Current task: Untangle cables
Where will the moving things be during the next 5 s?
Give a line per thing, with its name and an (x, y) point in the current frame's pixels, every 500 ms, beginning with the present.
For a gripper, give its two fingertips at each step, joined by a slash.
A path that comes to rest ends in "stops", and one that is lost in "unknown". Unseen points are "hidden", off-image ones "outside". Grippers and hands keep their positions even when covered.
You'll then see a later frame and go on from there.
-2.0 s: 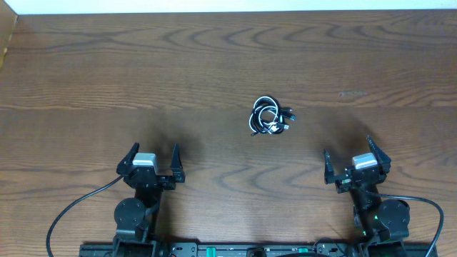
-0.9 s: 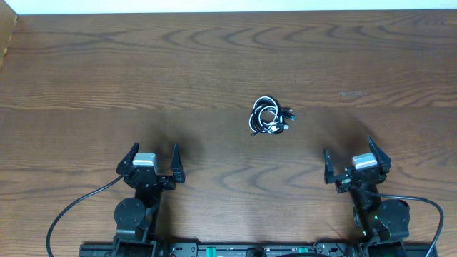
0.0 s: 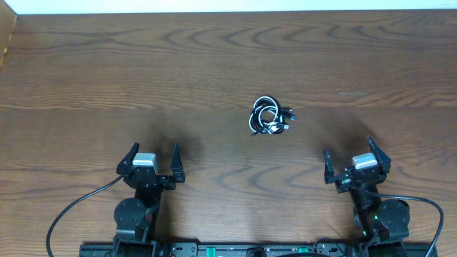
black cable: (272, 117) (272, 117) (272, 117) (272, 117) (272, 117) (272, 117) (272, 117) (272, 117) (277, 131) (282, 146) (285, 158)
white cable: (267, 116) (267, 116) (267, 116) (267, 116) (267, 116) (267, 116) (267, 116) (267, 116) (274, 129) (282, 141) (287, 153)
robot's left gripper: (139, 144)/(176, 146) (139, 144)/(176, 146) (144, 151)/(179, 151) (151, 139)/(185, 139) (152, 135)/(187, 134) (152, 136)/(188, 134) (178, 97)/(210, 96) (224, 92)/(253, 96) (246, 112)/(268, 119) (262, 123)/(263, 124) (276, 153)/(277, 153)
robot's right gripper: (326, 150)/(366, 139) (328, 148)/(369, 138) (328, 148)/(366, 143) (328, 148)/(365, 146) (325, 140)/(362, 140) (322, 144)/(359, 141) stops

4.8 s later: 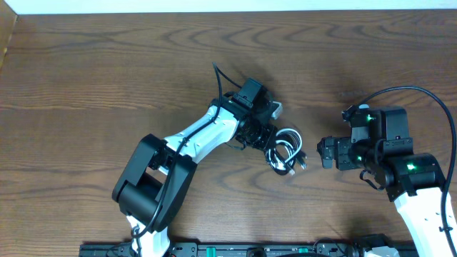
black cable: (285, 154) (284, 164) (286, 168) (284, 169) (291, 159) (298, 149) (305, 141) (308, 142) (311, 143) (317, 147) (319, 150)
white cable: (286, 149) (287, 160) (287, 166) (286, 166) (294, 158) (302, 150) (308, 143) (310, 146) (313, 149) (308, 158) (304, 163)
robot's left gripper: (274, 146)/(275, 146) (275, 155)/(276, 156) (278, 159)/(279, 159) (277, 159)/(278, 159) (237, 146)/(238, 146) (214, 117)/(215, 117) (235, 127)/(239, 128) (251, 142)/(256, 144) (250, 143)/(257, 145) (249, 143)/(259, 145) (266, 139)/(280, 145)
robot's right gripper: (319, 146)/(356, 143) (311, 145)/(341, 141) (297, 153)/(317, 151) (296, 159)/(297, 159) (314, 164)/(314, 164) (338, 149)/(338, 149) (319, 136)/(319, 136) (308, 106)/(308, 106) (339, 129)/(340, 129) (348, 137)/(370, 150) (346, 154)/(371, 167)

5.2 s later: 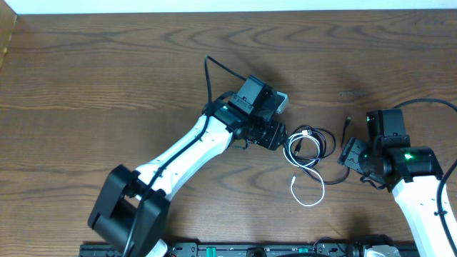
black cable: (319, 150) (320, 150) (322, 150) (320, 152) (318, 152) (311, 152) (302, 151) (298, 150) (298, 146) stops
white cable: (304, 163) (305, 163) (306, 164) (304, 163) (303, 163) (298, 164) (290, 167) (286, 167) stops
robot's left gripper: (272, 133)/(286, 139) (281, 145)/(295, 151) (286, 155)/(287, 156) (269, 123)/(271, 124) (250, 125)/(259, 127) (250, 127)/(258, 129) (250, 127)/(258, 129) (259, 132)/(268, 135) (287, 145)/(296, 151) (287, 131)/(299, 140) (291, 133)/(292, 133)
robot's right gripper: (346, 154)/(371, 166) (345, 154)/(371, 167) (344, 153)/(372, 167) (340, 146)/(365, 157) (327, 146)/(346, 151) (323, 150)/(323, 150) (302, 133)/(302, 133) (303, 126)/(303, 126) (300, 112)/(300, 112) (295, 112)/(295, 112) (292, 112)/(292, 112)

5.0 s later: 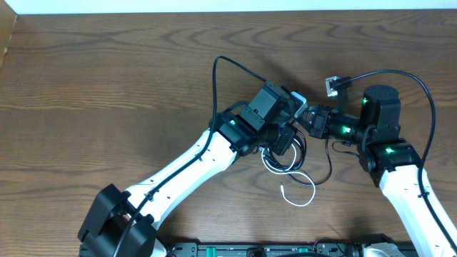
black cable: (298, 146) (291, 146) (283, 146) (275, 142) (267, 132) (244, 126) (241, 129) (243, 135) (245, 141) (242, 141) (240, 141)
white cable: (286, 166) (281, 164) (277, 162) (272, 155) (272, 151) (257, 129) (261, 127) (271, 130) (281, 133) (274, 136) (268, 138)
robot's left gripper: (291, 133)/(292, 133) (275, 124)/(277, 125) (274, 114)/(276, 115) (274, 109)/(276, 110) (221, 105)/(222, 105) (136, 84)/(138, 83) (142, 95)/(162, 85) (211, 111)/(229, 110) (256, 121)/(271, 125) (263, 113)/(278, 117) (265, 113)/(280, 109)
robot's right gripper: (292, 112)/(292, 112) (299, 129)/(315, 134) (287, 146)/(302, 148) (285, 152)/(285, 152) (303, 152)/(303, 152) (326, 151)/(326, 151) (313, 125)/(313, 125) (304, 125)/(304, 125) (288, 121)/(288, 121) (279, 129)/(279, 129) (278, 129)/(278, 129)

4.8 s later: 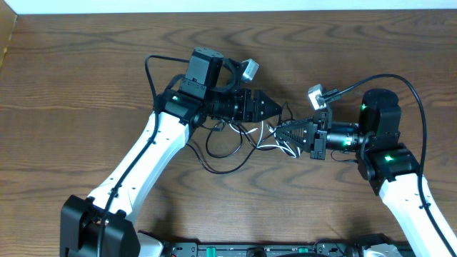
black cable: (240, 141) (240, 141) (240, 141) (241, 141) (243, 141) (249, 140) (247, 141) (255, 138) (265, 133) (275, 128) (284, 123)
white cable: (268, 138) (268, 138) (268, 137) (268, 137) (269, 137) (274, 135) (272, 135) (289, 140) (311, 147) (333, 154) (328, 148)
robot's left gripper: (265, 110)/(280, 110) (265, 115)/(279, 106) (266, 109)/(278, 96) (280, 114)/(293, 102) (283, 108)/(283, 108) (254, 120)/(255, 120) (250, 125)/(251, 126) (233, 130)/(234, 130) (156, 104)/(157, 104) (109, 108)/(110, 107) (94, 112)/(95, 110)
robot's right gripper: (277, 130)/(277, 130) (278, 129)/(278, 129) (278, 129)/(278, 129) (277, 130)/(277, 130) (277, 134)/(279, 130) (308, 144)/(320, 145) (292, 134)/(299, 133) (298, 145)/(298, 145) (347, 125)/(347, 125) (400, 132)/(400, 132) (398, 118)/(398, 118)

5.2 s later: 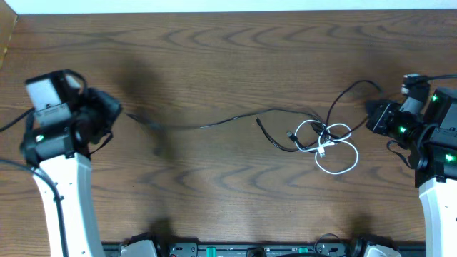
black cable: (287, 121) (282, 121) (281, 121) (281, 121) (280, 122) (272, 125) (231, 121) (208, 113) (243, 128) (250, 138) (257, 136)
white cable: (326, 145) (324, 143) (323, 142) (323, 142) (322, 142) (301, 142) (236, 130) (208, 121) (247, 136) (253, 145) (255, 145)
robot's left gripper: (112, 108)/(118, 100) (198, 114)/(215, 105) (268, 128)/(283, 121) (297, 133)/(312, 125) (307, 139)/(319, 133) (286, 144)/(287, 144) (208, 117)/(209, 117) (220, 101)/(221, 101) (261, 109)/(262, 109) (269, 114)/(269, 114) (269, 114)/(269, 115)
robot's right gripper: (367, 103)/(367, 103) (342, 103)/(342, 103) (341, 104)/(341, 104) (341, 105)/(341, 105) (340, 106)/(340, 106) (347, 118)/(347, 118) (408, 153)/(408, 153) (353, 121)/(366, 125) (307, 135)/(320, 132) (297, 131)/(312, 128) (312, 132)/(312, 132)

